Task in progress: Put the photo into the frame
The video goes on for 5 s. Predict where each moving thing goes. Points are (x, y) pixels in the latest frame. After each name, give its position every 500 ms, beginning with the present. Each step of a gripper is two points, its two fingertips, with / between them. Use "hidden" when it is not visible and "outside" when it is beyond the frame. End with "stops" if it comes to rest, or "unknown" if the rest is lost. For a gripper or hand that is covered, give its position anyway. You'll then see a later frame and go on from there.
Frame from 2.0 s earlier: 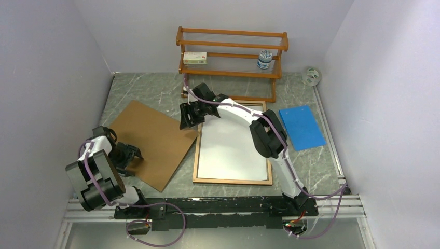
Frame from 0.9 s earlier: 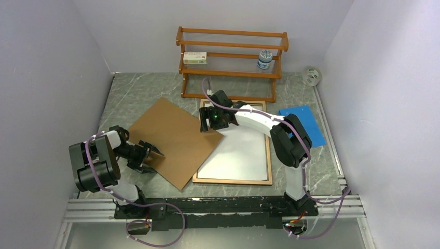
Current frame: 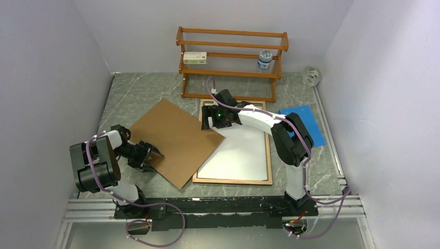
brown backing board: (173, 142) (173, 141) (171, 139) (170, 136) (170, 131) (168, 127) (167, 116) (163, 109) (149, 108) (134, 111) (131, 116)
robot's left gripper: (156, 170)/(163, 156) (156, 169)/(162, 156) (153, 168)/(159, 156) (150, 165)/(157, 153) (150, 158)/(156, 146) (138, 160)/(148, 145) (122, 125)/(134, 110) (133, 98)/(143, 86) (137, 112)/(145, 96) (127, 119)/(136, 102) (128, 120)/(135, 106)
robot's right gripper: (202, 129)/(217, 127) (201, 132)/(214, 132) (204, 130)/(210, 131) (201, 129)/(208, 131) (199, 132)/(202, 134) (195, 134)/(195, 134) (194, 128)/(194, 128) (188, 118)/(188, 118) (174, 121)/(174, 121) (167, 124)/(167, 124) (165, 125)/(165, 125)

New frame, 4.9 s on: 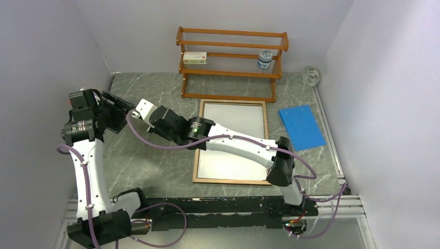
brown backing board: (131, 116) (132, 120) (127, 108) (145, 91) (155, 74) (177, 69) (181, 74) (187, 85) (209, 120) (225, 133) (238, 142)
robot's left gripper: (128, 120)/(135, 105) (133, 118)/(133, 118) (130, 111)/(130, 111) (137, 95)/(137, 95) (140, 83)/(140, 83) (147, 74)/(147, 74) (148, 75)/(148, 75) (150, 86)/(153, 81) (152, 107)/(158, 99) (175, 128)/(183, 121) (188, 137)/(197, 132)
robot's right gripper: (165, 124)/(165, 124) (161, 132)/(162, 130) (158, 150)/(166, 129) (203, 88)/(218, 85) (220, 80)/(231, 83) (217, 76)/(222, 75) (217, 68)/(217, 68) (221, 78)/(221, 78) (233, 108)/(233, 108) (255, 124)/(255, 124) (260, 129)/(260, 129)

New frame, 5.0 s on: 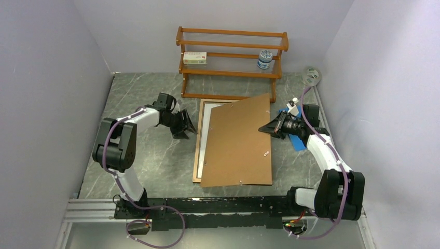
brown backing board: (238, 142) (238, 136) (235, 132) (233, 133) (233, 134) (232, 135) (229, 138) (230, 140) stops
robot's right gripper: (260, 129)/(260, 129) (259, 122)/(259, 122) (255, 119)/(255, 119) (254, 119)/(254, 119) (254, 120)/(254, 120) (252, 122)/(252, 122) (249, 124)/(252, 128) (247, 126)/(258, 134) (255, 128)/(269, 135) (251, 135)/(266, 141) (250, 139)/(267, 143)

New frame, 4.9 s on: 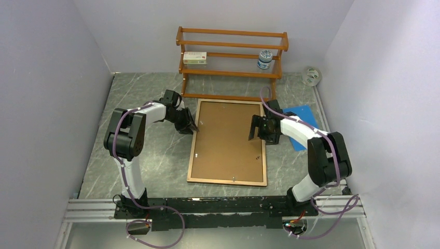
brown backing board: (228, 142) (228, 142) (228, 142) (228, 142) (230, 142) (230, 142) (230, 142) (230, 142) (230, 142) (227, 142) (219, 142)
wooden picture frame: (228, 142) (228, 142) (228, 142) (228, 142) (230, 142) (230, 142) (230, 142) (230, 142) (230, 142) (227, 142) (219, 142)
robot's left gripper: (193, 133)/(198, 131) (191, 135)/(199, 131) (190, 149)/(196, 146) (192, 150)/(198, 147) (193, 151)/(197, 148) (193, 151)/(197, 148) (193, 151)/(197, 148) (191, 149)/(199, 145) (191, 147)/(199, 143) (192, 146)/(196, 144) (181, 149)/(189, 145)
robot's right gripper: (250, 139)/(266, 143) (230, 162)/(247, 158) (229, 179)/(239, 175) (231, 178)/(240, 174) (233, 177)/(241, 174) (238, 176)/(244, 174) (244, 174)/(250, 170) (257, 143)/(272, 147) (255, 143)/(271, 150) (252, 147)/(264, 150) (242, 147)/(257, 149)

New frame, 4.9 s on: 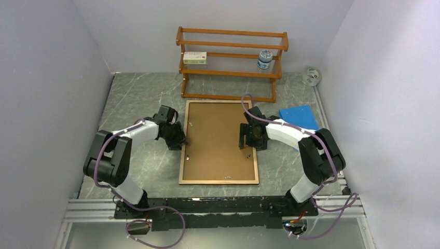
robot's right gripper: (242, 147)/(256, 149) (245, 152)/(258, 154) (248, 155)/(257, 155) (253, 156)/(257, 156) (250, 151)/(262, 151) (227, 145)/(233, 146) (198, 155)/(200, 155) (194, 159)/(196, 159) (190, 159)/(192, 158) (189, 159)/(191, 158) (199, 140)/(203, 139)

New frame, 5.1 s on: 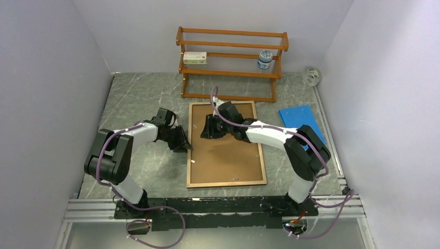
robot's left gripper: (188, 151)/(192, 148) (184, 144)/(190, 140) (189, 140)/(192, 139) (189, 140)/(192, 139) (189, 140)/(192, 139) (187, 140)/(192, 137) (186, 131)/(192, 128) (187, 135)/(191, 132) stops
robot's right gripper: (201, 136)/(205, 135) (197, 125)/(202, 125) (194, 124)/(198, 125) (192, 126)/(195, 126) (191, 124)/(194, 124) (194, 116)/(200, 117) (214, 107)/(221, 109) (212, 109)/(216, 110) (211, 107)/(216, 108) (212, 105)/(218, 105) (208, 104)/(214, 106)

